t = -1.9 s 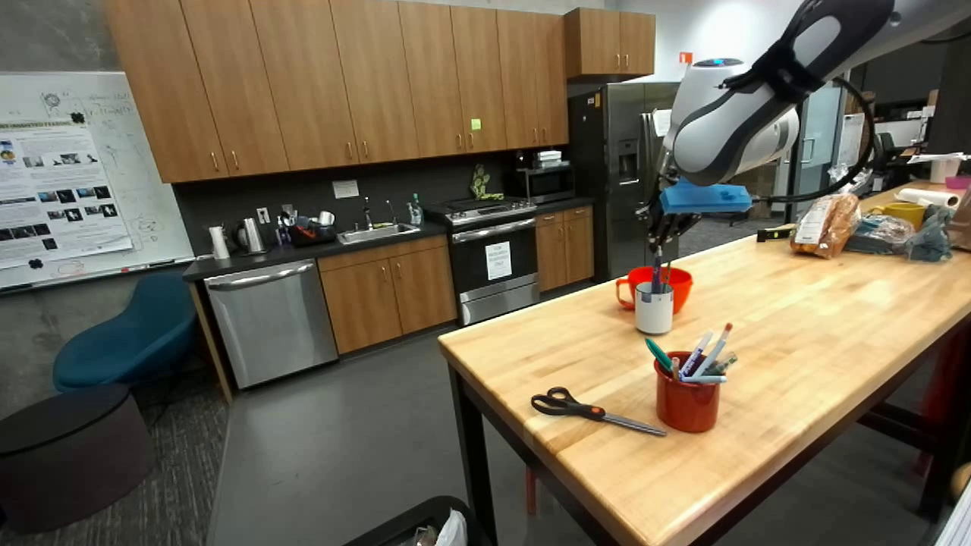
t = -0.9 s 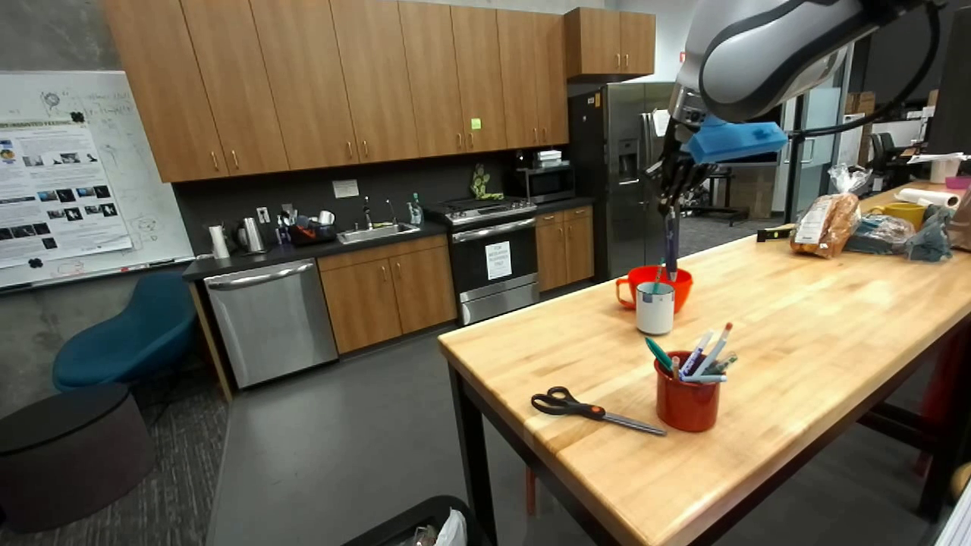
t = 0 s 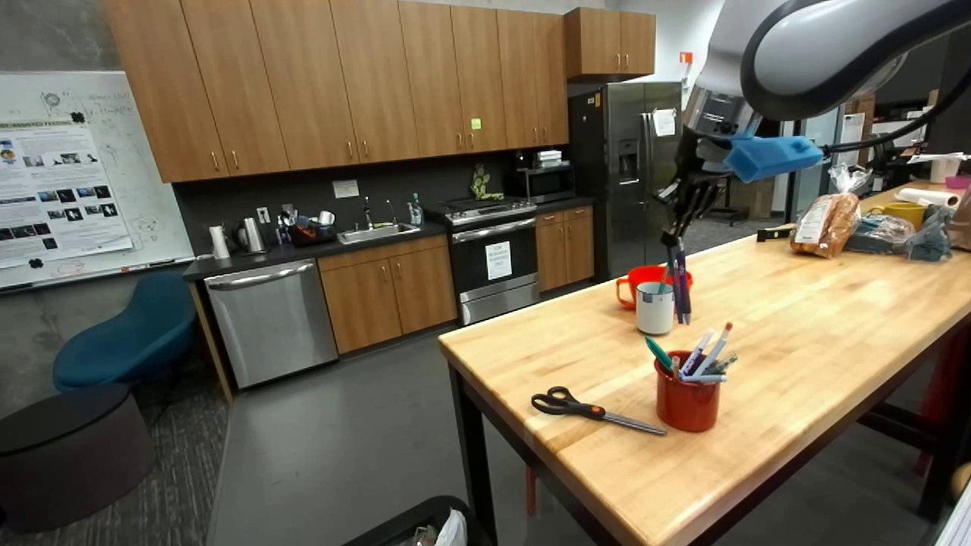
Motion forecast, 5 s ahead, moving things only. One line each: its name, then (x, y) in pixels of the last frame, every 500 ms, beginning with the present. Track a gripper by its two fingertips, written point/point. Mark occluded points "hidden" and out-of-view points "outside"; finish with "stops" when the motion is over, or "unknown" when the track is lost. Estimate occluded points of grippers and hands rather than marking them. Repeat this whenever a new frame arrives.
purple pen: (684, 282) (692, 295) (690, 310) (674, 312) (674, 327) (678, 340) (668, 351) (660, 353) (655, 351) stops
blue-grey pen: (677, 282) (683, 295) (681, 310) (665, 314) (665, 328) (670, 343) (662, 354) (656, 356) (652, 353) stops
dark red mug with pens: (687, 391) (687, 391) (687, 391) (687, 391) (687, 393) (687, 387) (679, 376) (673, 371) (668, 370) stops
gripper: (670, 245)/(666, 246) (676, 254)/(672, 256) (674, 271)/(671, 273) (655, 269)/(652, 270) (655, 288)/(653, 290) (658, 307)/(655, 309) (643, 319)/(641, 322) (626, 320)/(624, 322) (627, 311)/(621, 318) (637, 286)/(619, 304) (660, 244)/(630, 259)

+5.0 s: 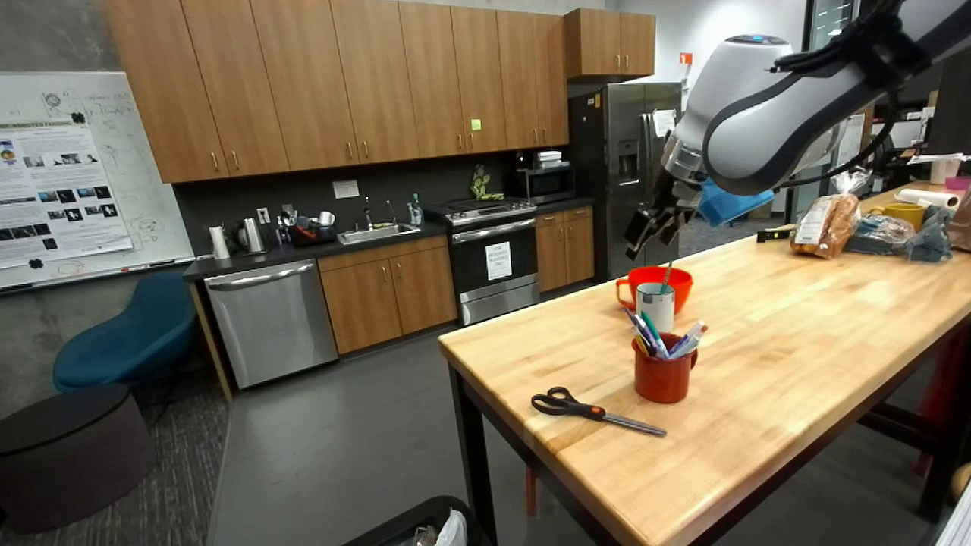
green pen: (662, 293) (662, 293) (662, 293) (662, 293) (662, 293) (662, 293) (660, 291) (657, 281) (659, 271) (661, 271) (665, 291)
gripper: (660, 244)/(630, 259) (689, 245)/(649, 256) (689, 259)/(644, 266) (685, 254)/(641, 258) (685, 253)/(642, 256) (684, 265)/(647, 267) (670, 273)/(658, 274) (658, 257)/(654, 257) (657, 233)/(653, 233) (656, 242)/(651, 242) (658, 260)/(653, 261)

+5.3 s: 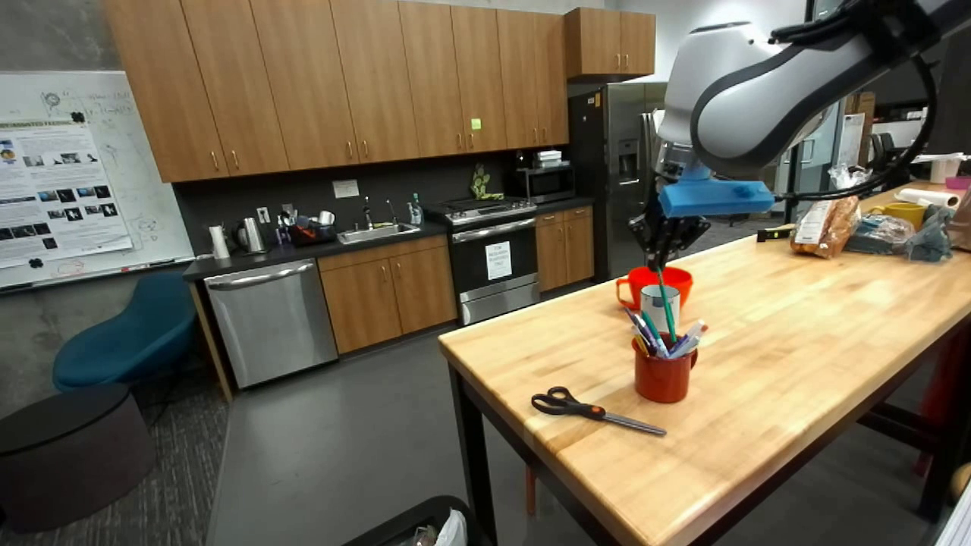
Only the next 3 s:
green pen: (668, 305) (669, 319) (670, 333) stops
gripper: (657, 270)/(652, 270) (650, 288)/(646, 289) (662, 309)/(656, 310) (672, 295)/(643, 299) (692, 268)/(652, 278) (716, 257)/(683, 270) (736, 248)/(706, 264)

